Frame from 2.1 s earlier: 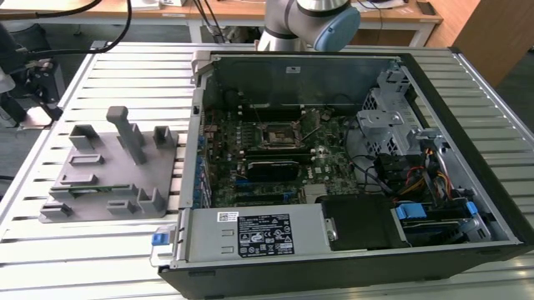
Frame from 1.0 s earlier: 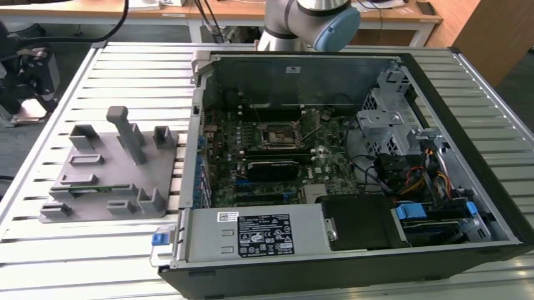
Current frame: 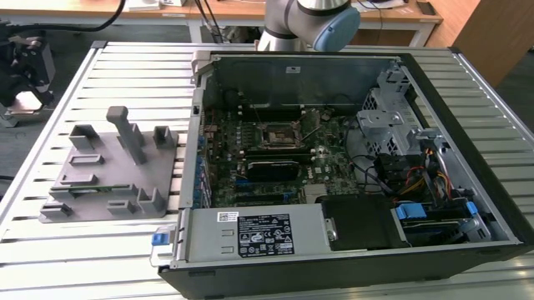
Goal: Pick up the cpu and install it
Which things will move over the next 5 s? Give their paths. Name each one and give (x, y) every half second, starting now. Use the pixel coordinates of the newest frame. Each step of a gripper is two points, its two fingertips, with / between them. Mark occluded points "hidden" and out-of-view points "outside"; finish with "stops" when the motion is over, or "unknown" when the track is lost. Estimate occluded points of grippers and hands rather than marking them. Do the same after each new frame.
square silver CPU: (23, 103) (20, 98) (18, 94) (15, 89) (12, 84) (10, 80) (9, 78) (13, 77) (18, 77) (25, 77) (31, 77)
gripper: (51, 107)/(20, 108) (49, 103)/(17, 104) (47, 98)/(14, 99) (44, 94)/(12, 95) (41, 89)/(8, 90) (38, 84)/(5, 85) (38, 82)/(4, 83) (42, 82)/(8, 83) (47, 82)/(13, 82) (54, 81)/(21, 82) (61, 81)/(27, 82)

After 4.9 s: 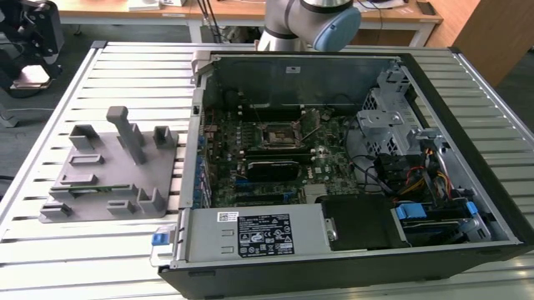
square silver CPU: (30, 77) (37, 77) (44, 77) (51, 76) (58, 76) (63, 75) (68, 75) (74, 74) (79, 73) (85, 73) (91, 72)
gripper: (59, 81)/(26, 82) (67, 81)/(34, 81) (74, 81)/(41, 81) (79, 80)/(47, 81) (85, 80)/(53, 81) (91, 80)/(58, 80) (95, 79)/(63, 80) (99, 79)/(67, 79) (104, 78)/(72, 79) (109, 78)/(77, 78) (114, 77)/(83, 78)

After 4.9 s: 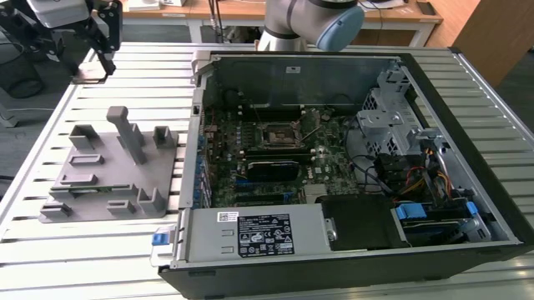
square silver CPU: (90, 73) (96, 72) (101, 71) (105, 71) (110, 70) (114, 69) (119, 69) (124, 68) (129, 68) (134, 67) (140, 67)
gripper: (113, 77)/(82, 78) (118, 77)/(87, 77) (123, 76)/(92, 77) (127, 75)/(97, 76) (131, 75)/(101, 75) (136, 74)/(105, 75) (140, 73)/(110, 74) (145, 73)/(115, 73) (150, 72)/(120, 73) (155, 72)/(125, 72) (159, 71)/(130, 72)

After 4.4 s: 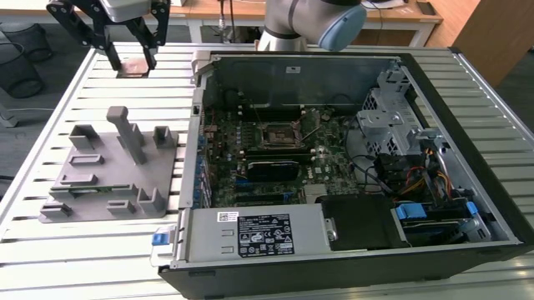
square silver CPU: (133, 67) (139, 67) (144, 67) (149, 67) (154, 67) (158, 67) (160, 67) (163, 69) (168, 70) (176, 70) (182, 70)
gripper: (154, 72)/(124, 72) (159, 72)/(129, 72) (163, 71)/(134, 71) (168, 71)/(139, 71) (173, 71)/(144, 71) (177, 71)/(148, 71) (179, 72)/(150, 73) (181, 74)/(152, 75) (187, 75)/(158, 75) (194, 75)/(165, 75) (201, 75)/(172, 75)

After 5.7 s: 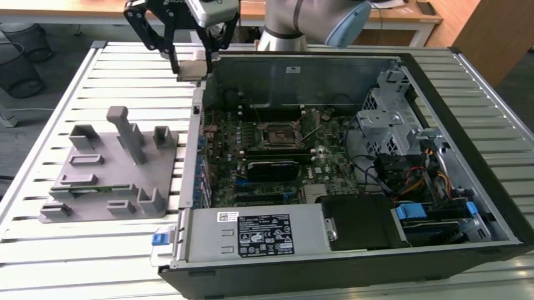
square silver CPU: (192, 70) (198, 70) (204, 70) (210, 71) (217, 72) (222, 72) (225, 72) (229, 73) (233, 73) (238, 73) (244, 73)
gripper: (210, 75)/(181, 76) (214, 75)/(186, 76) (219, 76)/(191, 76) (225, 76)/(197, 76) (233, 76)/(205, 77) (238, 77)/(210, 78) (241, 77)/(213, 78) (243, 78)/(216, 78) (246, 78)/(219, 78) (255, 78)/(228, 79) (260, 78)/(233, 78)

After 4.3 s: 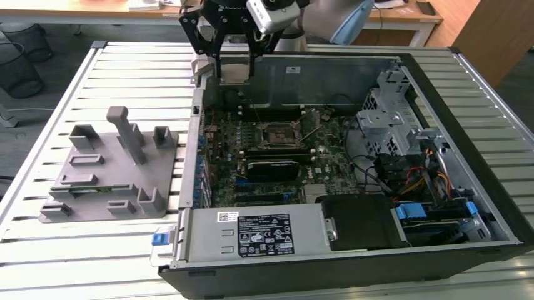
square silver CPU: (235, 73) (242, 73) (248, 72) (254, 72) (259, 72) (263, 72) (266, 72) stops
gripper: (250, 78)/(223, 79) (258, 78)/(231, 78) (263, 77)/(237, 77) (268, 76)/(242, 77) (272, 76)/(246, 76) (275, 76)/(249, 76) (278, 76)/(252, 76) (281, 76)/(255, 76) stops

